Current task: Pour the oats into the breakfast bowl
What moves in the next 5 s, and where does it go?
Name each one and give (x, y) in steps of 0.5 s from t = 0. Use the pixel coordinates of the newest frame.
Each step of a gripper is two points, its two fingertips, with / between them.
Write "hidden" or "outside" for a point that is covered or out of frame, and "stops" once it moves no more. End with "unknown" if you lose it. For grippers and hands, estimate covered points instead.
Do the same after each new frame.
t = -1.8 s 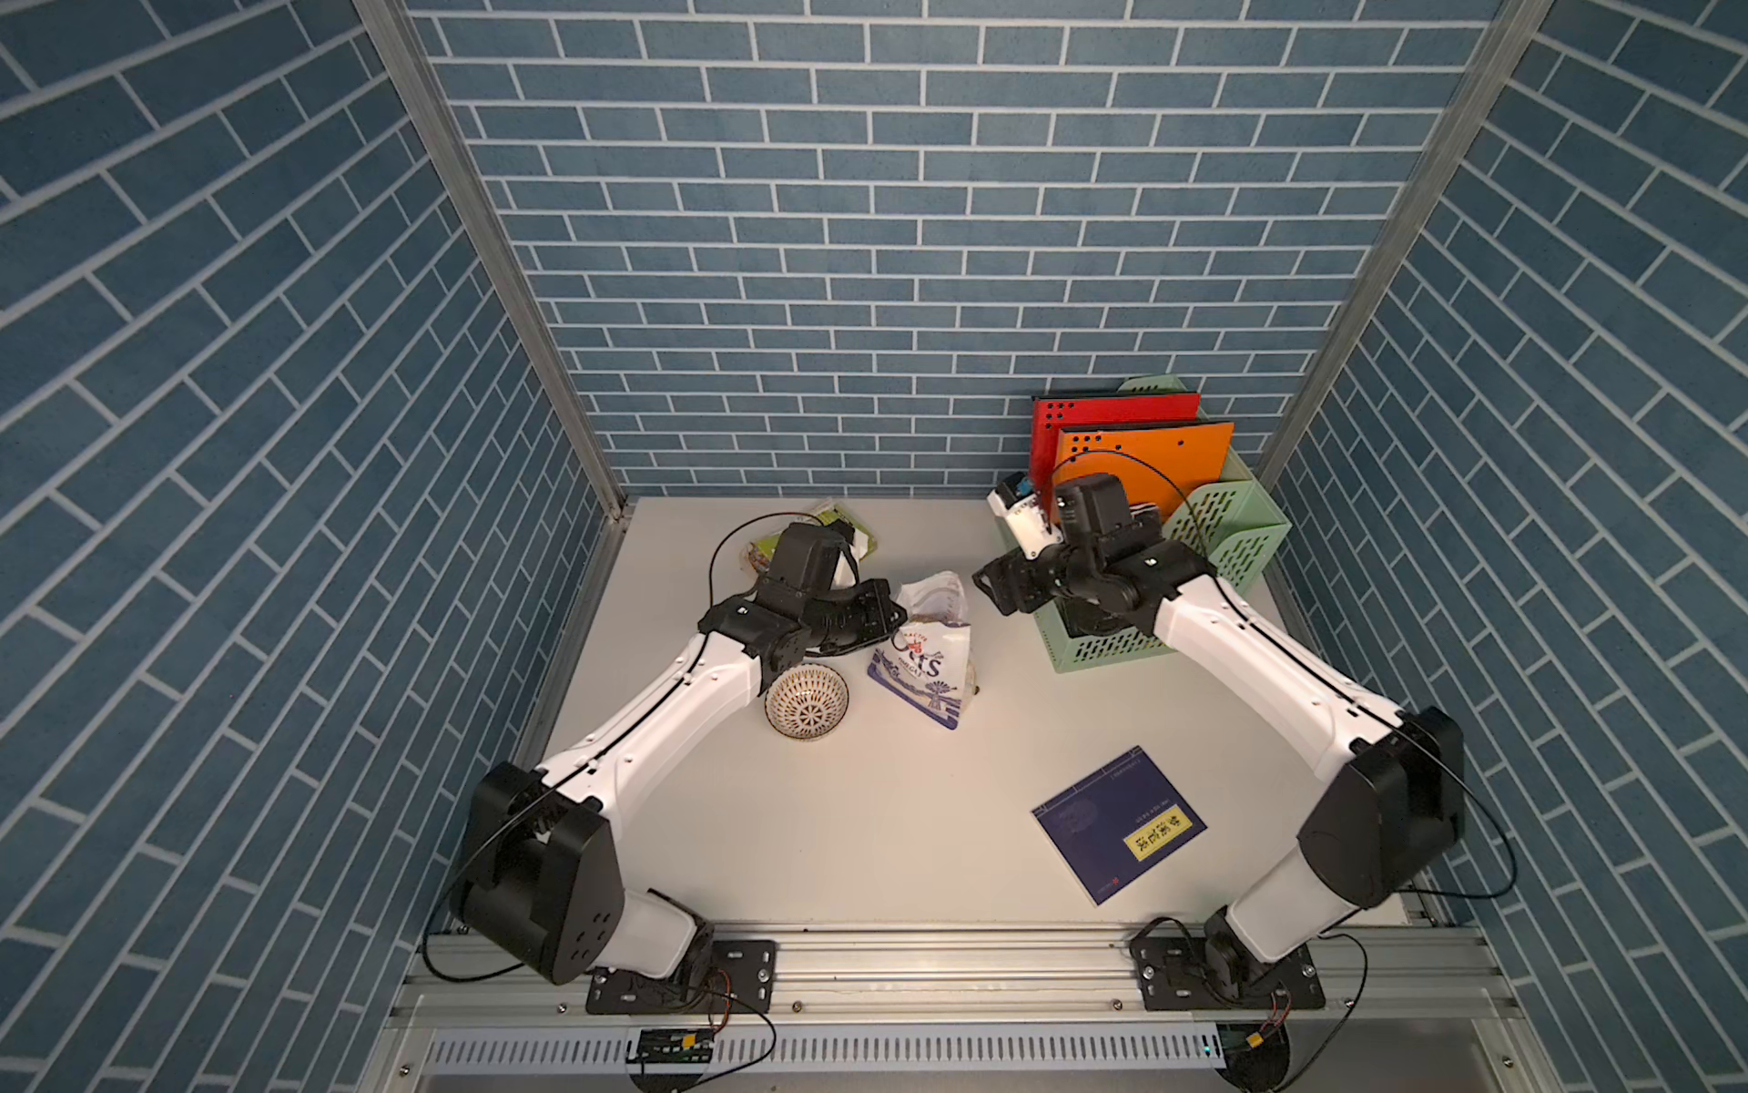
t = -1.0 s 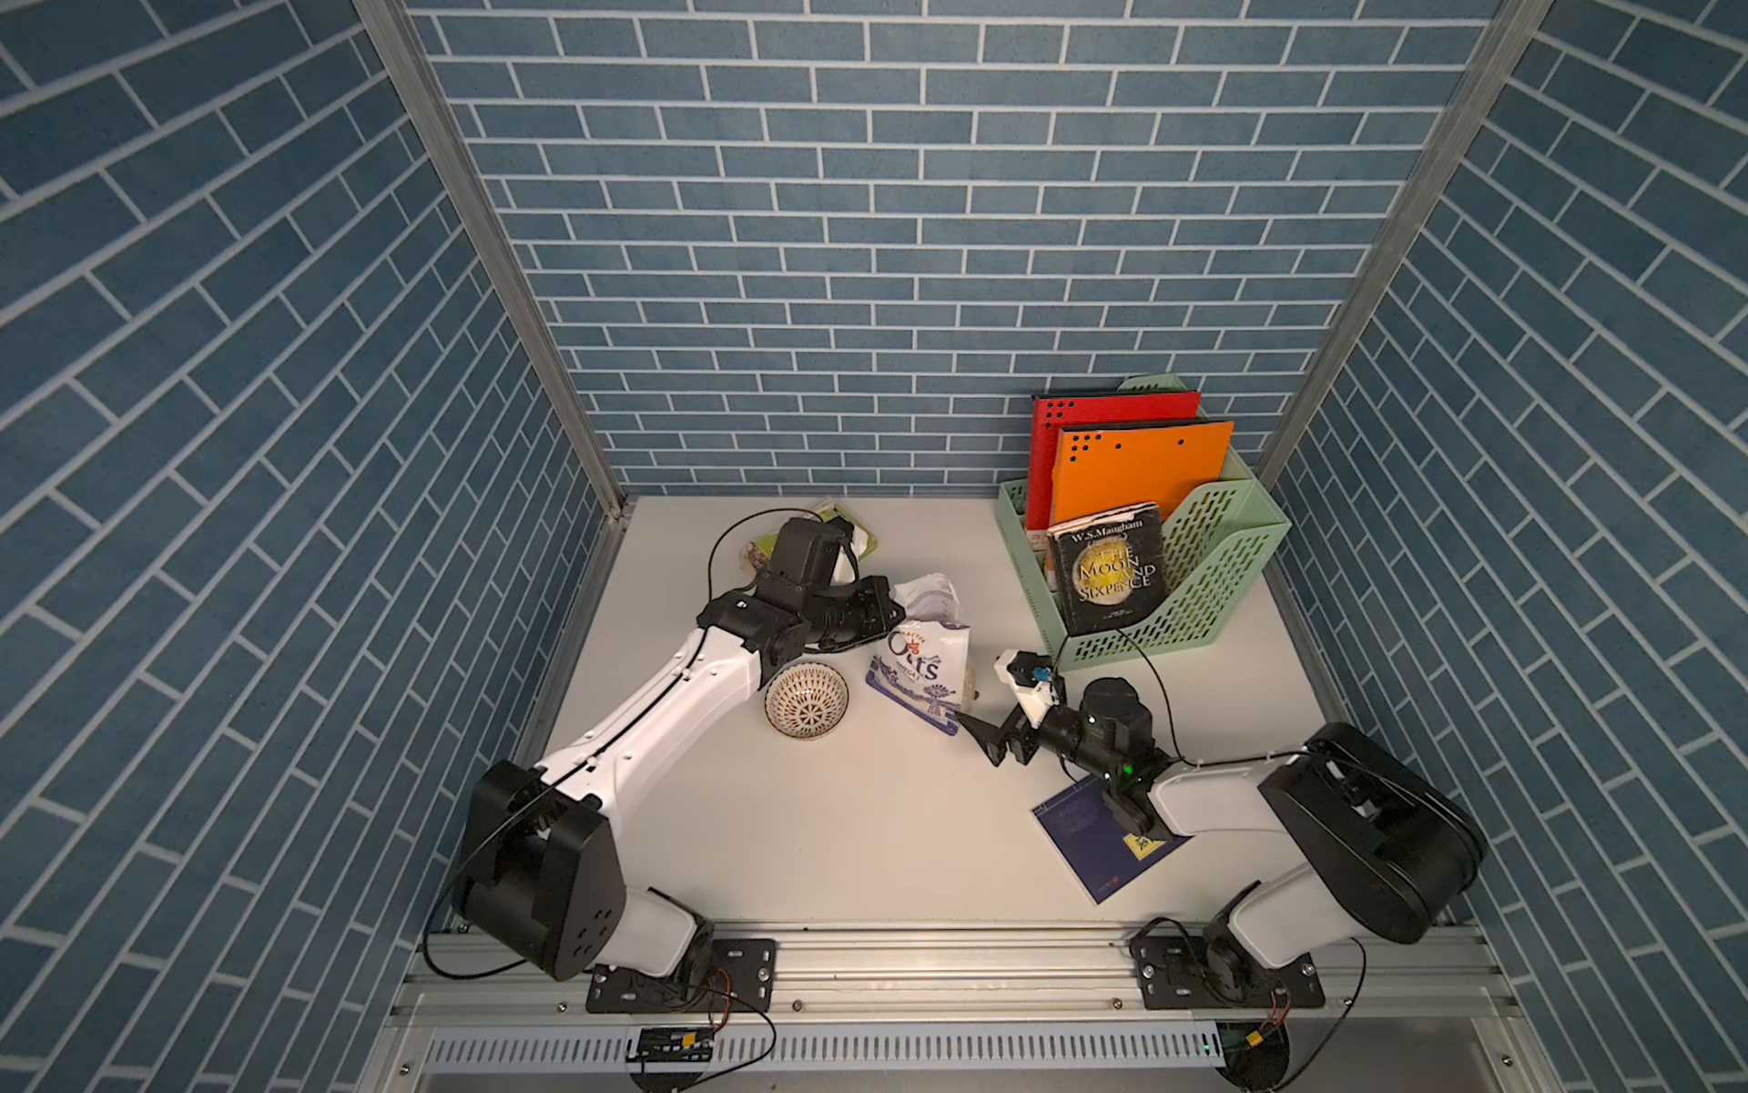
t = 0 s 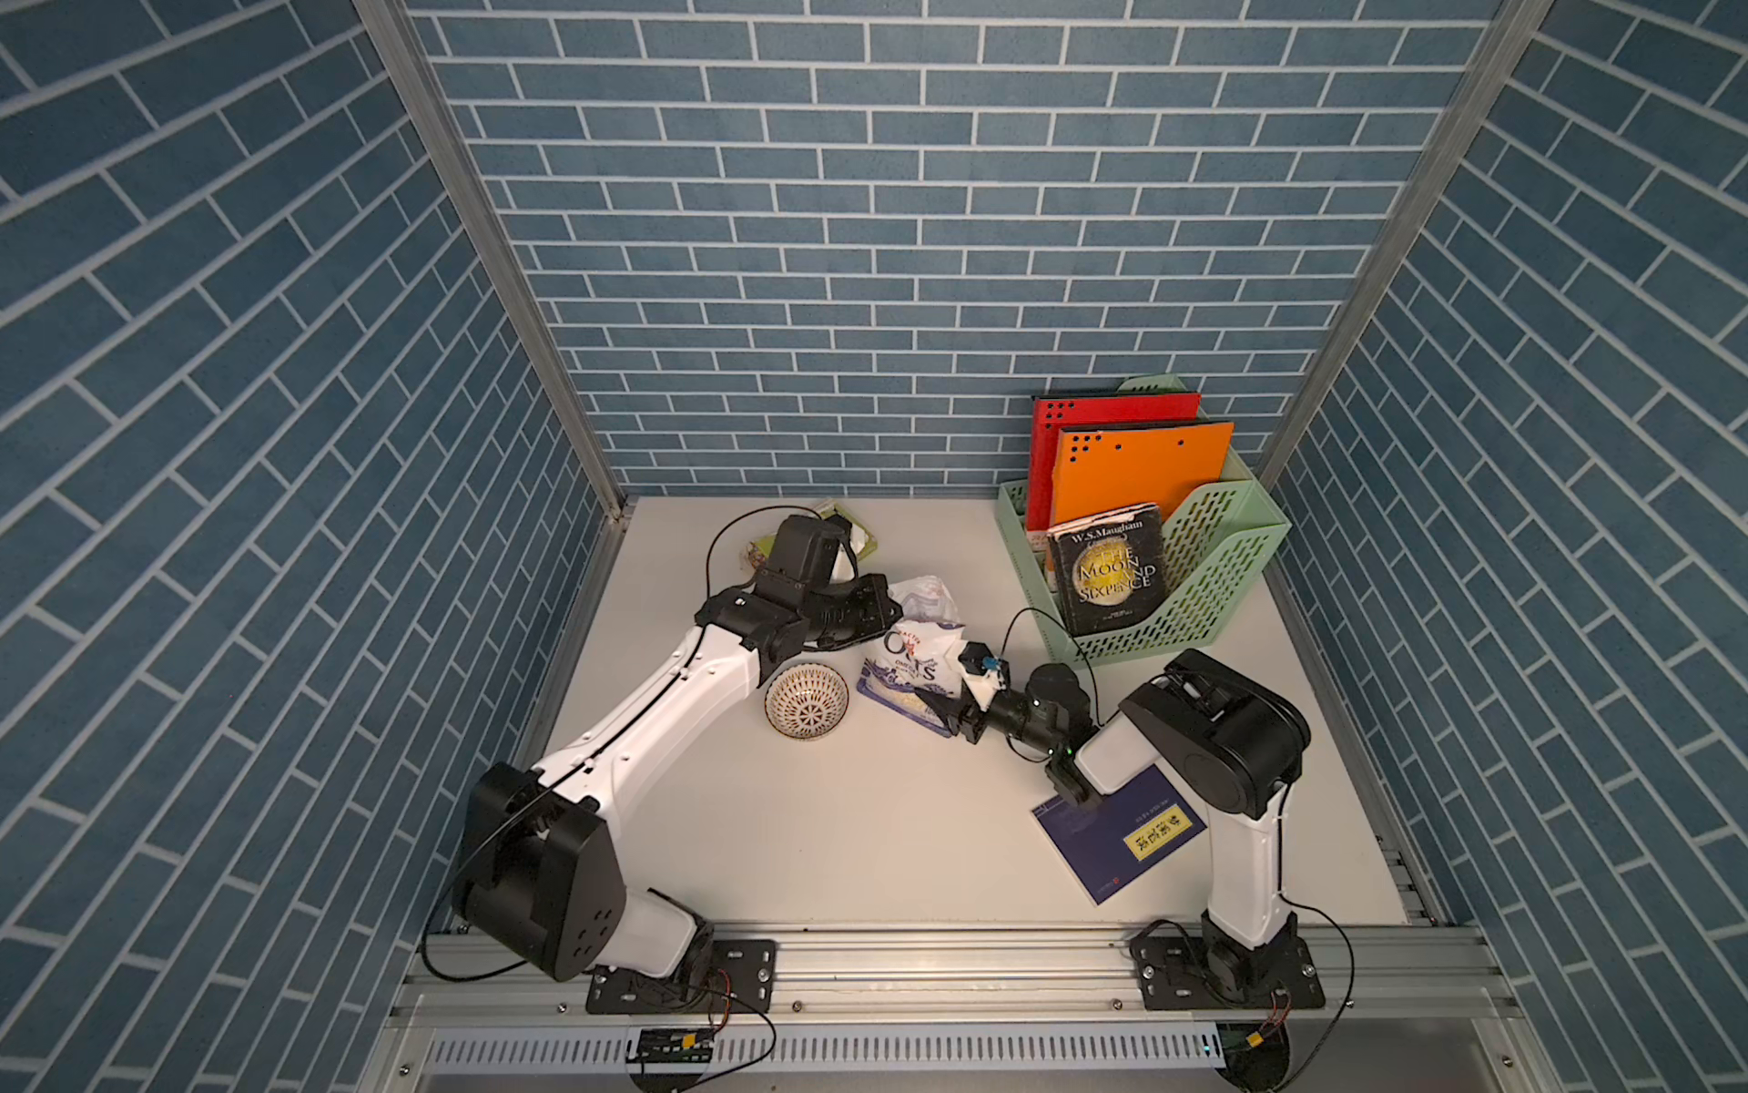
white and purple oats bag: (918, 656) (925, 656) (932, 640) (958, 632) (967, 634) (977, 636) (994, 634) stops
patterned breakfast bowl: (806, 700) (806, 700) (806, 700) (806, 700) (807, 700) (828, 696) (885, 689) (907, 691) stops
robot's left gripper: (900, 611)/(902, 610) (891, 622)/(893, 622) (835, 582)/(875, 576) (739, 667)/(792, 635) (760, 700)/(807, 667) (788, 706)/(830, 673) (847, 685)/(889, 657) (839, 665)/(879, 637) (772, 651)/(817, 623) (742, 645)/(788, 615) (739, 646)/(785, 615)
robot's right gripper: (915, 691)/(937, 659) (928, 681)/(938, 664) (950, 666)/(960, 648) (998, 663)/(1006, 642) (1006, 670)/(1013, 647) (1017, 670)/(1022, 647) (1034, 656)/(1037, 633) (1034, 656)/(1032, 632) (1031, 647)/(1022, 625) (1028, 645)/(1015, 625) (1011, 638)/(997, 619)

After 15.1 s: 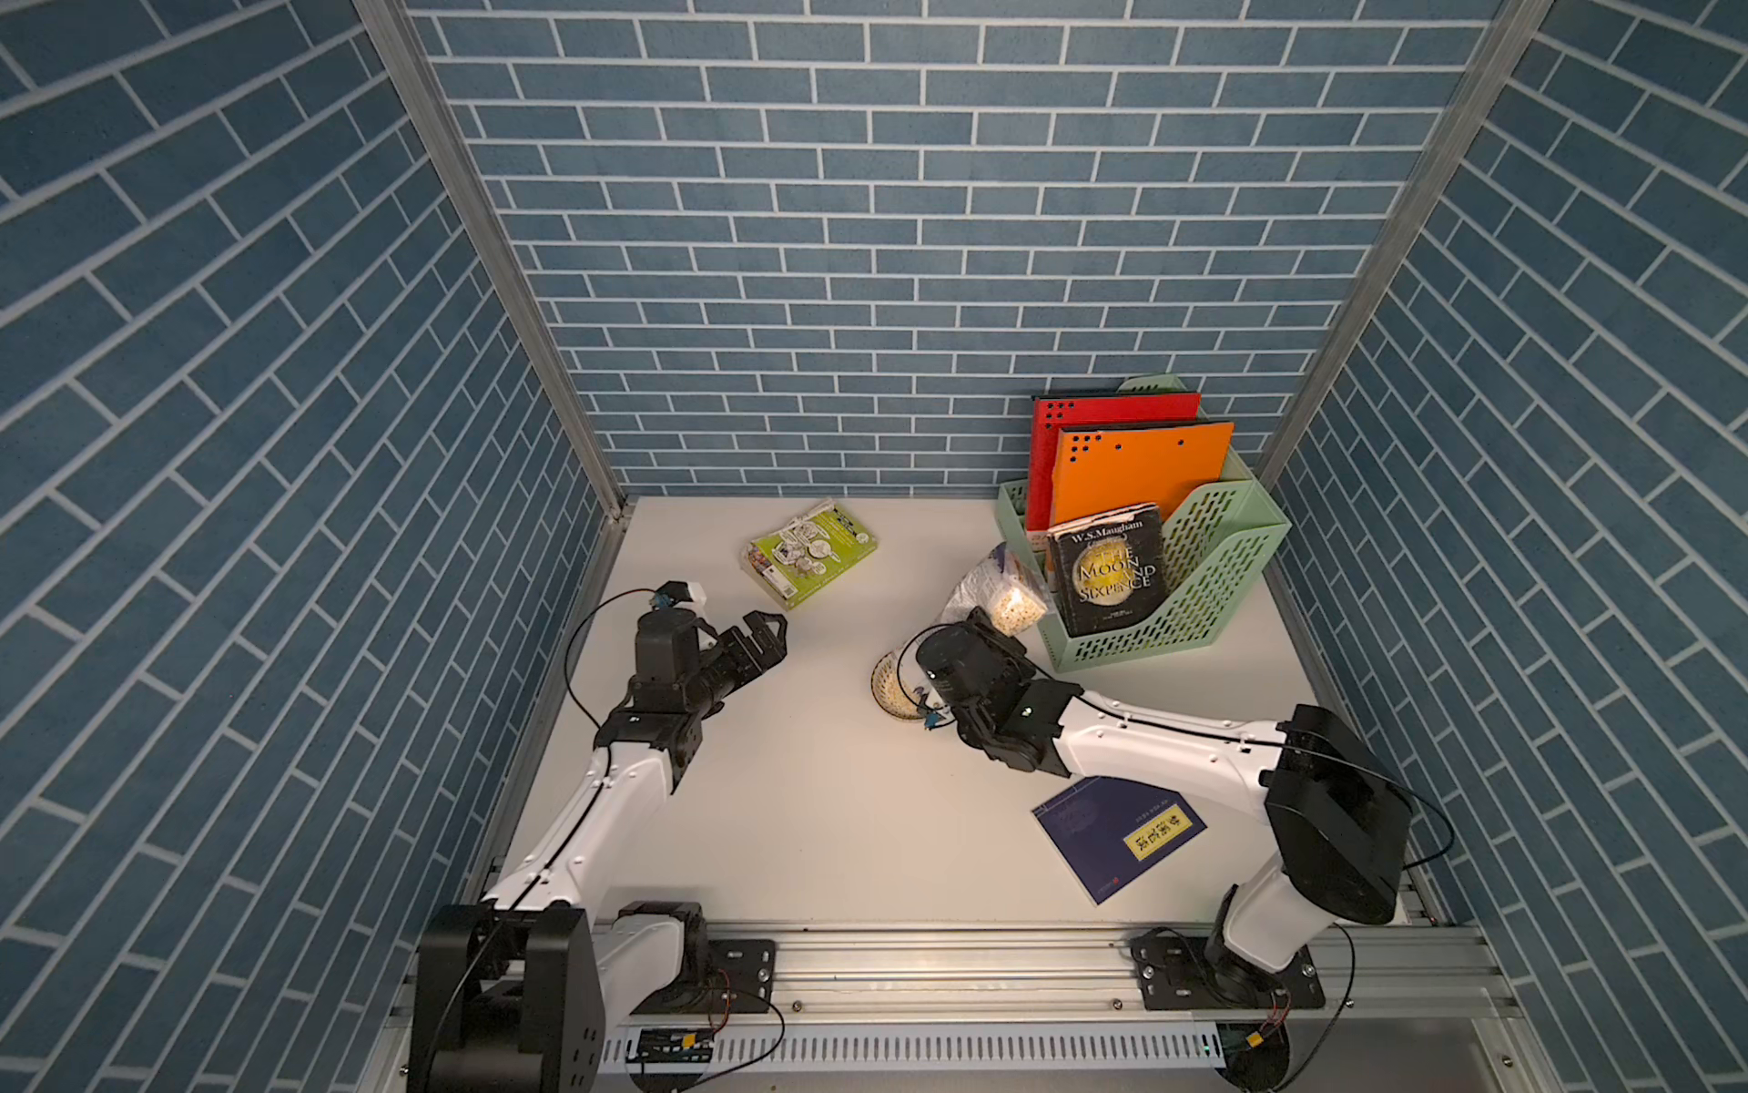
white and purple oats bag: (986, 612) (991, 614) (993, 610) (995, 607) (997, 607) (997, 609) (1003, 618) (1009, 627) (1015, 635) (1016, 615) (1016, 609)
robot's right gripper: (996, 621)/(978, 609) (1004, 627)/(986, 614) (1007, 618)/(990, 605) (1004, 611)/(986, 598) (1004, 614)/(986, 601) (1006, 616)/(988, 602) (1013, 626)/(997, 611) (1033, 636)/(1022, 617) (1039, 647)/(1036, 626) (1050, 641)/(1055, 619) (1042, 641)/(1055, 621)

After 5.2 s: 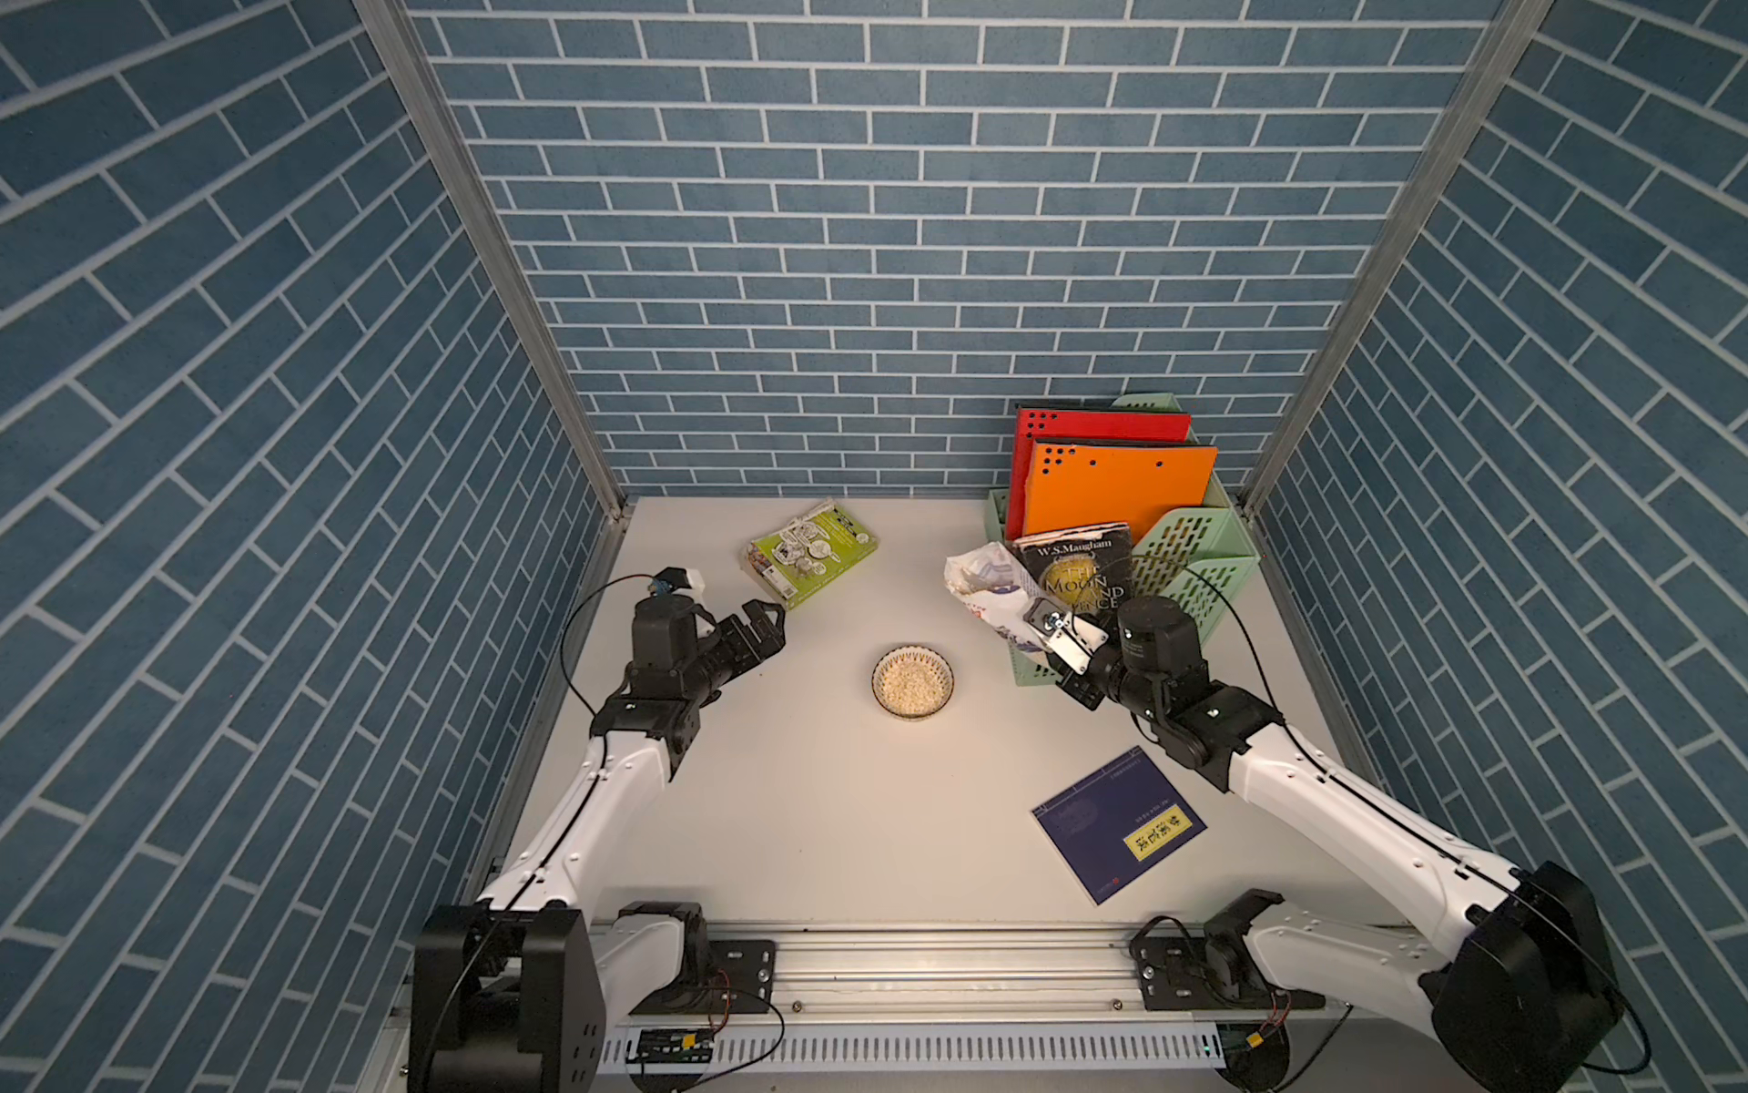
white and purple oats bag: (1016, 607) (1030, 587) (1011, 612) (964, 684) (931, 730) (913, 752) (909, 755) (911, 757) (915, 757) stops
robot's left gripper: (730, 639)/(781, 609) (730, 639)/(781, 609) (728, 623)/(781, 595) (742, 583)/(800, 585) (728, 599)/(793, 610) (724, 591)/(793, 616) (770, 610)/(822, 664) (812, 643)/(841, 715) (848, 676)/(862, 730) (866, 697)/(871, 718) (870, 708)/(870, 710)
robot's right gripper: (1040, 642)/(1054, 622) (1057, 624)/(1073, 606) (1030, 635)/(1045, 617) (995, 696)/(1004, 677) (929, 783)/(934, 761) (930, 781)/(938, 739) (933, 746)/(940, 685) (932, 725)/(933, 704) (938, 714)/(938, 713) (938, 713)/(938, 712) (954, 706)/(954, 705)

